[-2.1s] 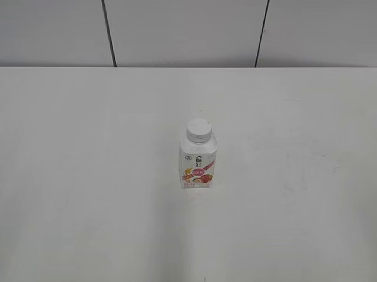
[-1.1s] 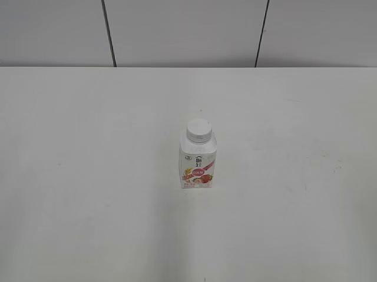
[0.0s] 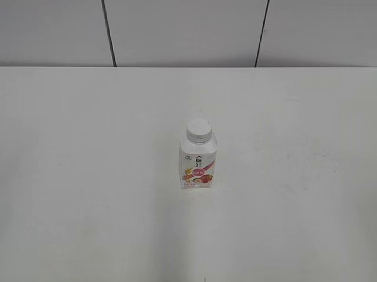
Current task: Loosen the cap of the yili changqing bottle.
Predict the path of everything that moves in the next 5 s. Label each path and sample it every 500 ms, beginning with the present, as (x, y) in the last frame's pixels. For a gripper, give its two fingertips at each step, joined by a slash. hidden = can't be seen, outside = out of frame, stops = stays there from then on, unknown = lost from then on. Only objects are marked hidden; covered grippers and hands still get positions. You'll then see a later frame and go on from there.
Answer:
robot's left gripper: outside outside outside outside (53, 76)/(73, 88) (128, 115)/(132, 139) (173, 124)/(175, 151) (192, 135)/(194, 162) (195, 136)/(199, 160) (192, 139)/(196, 160) (193, 141)/(196, 159)

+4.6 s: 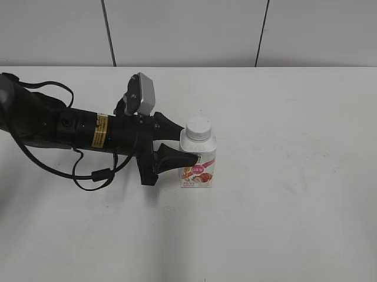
white screw cap: (199, 127) (199, 128) (199, 130) (200, 131) (200, 131) (200, 131) (200, 131) (200, 131) (200, 132) (200, 133) (201, 118)
robot's left gripper: (193, 141)/(196, 159) (193, 141)/(196, 159) (194, 145)/(196, 164) (194, 145)/(196, 164) stops
robot's right gripper: outside outside outside (370, 115)/outside (272, 107)/(292, 96) (223, 122)/(235, 103) (201, 129)/(218, 114) (191, 125)/(208, 111) (188, 140)/(206, 127) (194, 142)/(205, 129) (196, 131)/(195, 113)

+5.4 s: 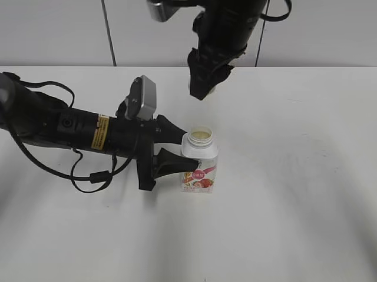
white strawberry yogurt bottle: (199, 161) (198, 155) (197, 150) stops
white screw cap: (202, 86) (278, 97) (324, 121) (313, 149) (310, 154) stops
robot's left gripper: (195, 145)/(196, 164) (192, 136)/(197, 153) (192, 136)/(196, 152) (192, 136)/(196, 152) (190, 133)/(196, 160) (160, 126)/(162, 153) (99, 55)/(113, 80) outside outside outside outside
robot's right gripper: (200, 93)/(208, 78) (280, 73)/(299, 69) (312, 128)/(332, 127) (303, 153)/(322, 152) (297, 159)/(328, 158) (306, 137)/(336, 136) (320, 96)/(353, 91) (342, 51)/(376, 39) outside outside outside

